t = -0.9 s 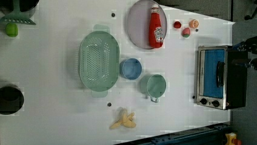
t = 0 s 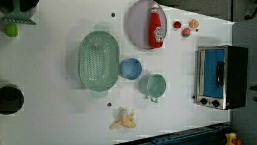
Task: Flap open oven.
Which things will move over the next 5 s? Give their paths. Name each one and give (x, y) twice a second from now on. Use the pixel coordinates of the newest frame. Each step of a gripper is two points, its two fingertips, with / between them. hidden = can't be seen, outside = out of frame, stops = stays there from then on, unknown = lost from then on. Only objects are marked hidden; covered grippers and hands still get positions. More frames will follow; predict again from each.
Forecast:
blue toaster oven door with black handle: (213, 74) (213, 74) (213, 74) (213, 74) (213, 74) (213, 74) (213, 74) (212, 74) (208, 73) (201, 73) (194, 73)
black robot gripper: (249, 88)/(252, 100) (240, 86)/(242, 92) (237, 82)/(238, 85) (238, 74)/(238, 77) (226, 77)/(226, 79) (223, 77)/(223, 79) (222, 74)/(222, 76) (219, 74)/(219, 76) (209, 73)/(209, 75) (193, 72)/(193, 74) (180, 75)/(180, 77)

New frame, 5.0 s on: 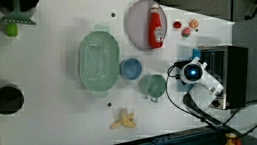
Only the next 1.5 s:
black robot gripper: (180, 75)/(180, 77) (177, 75)/(177, 78) (194, 67)/(194, 70) (206, 62)/(207, 64)

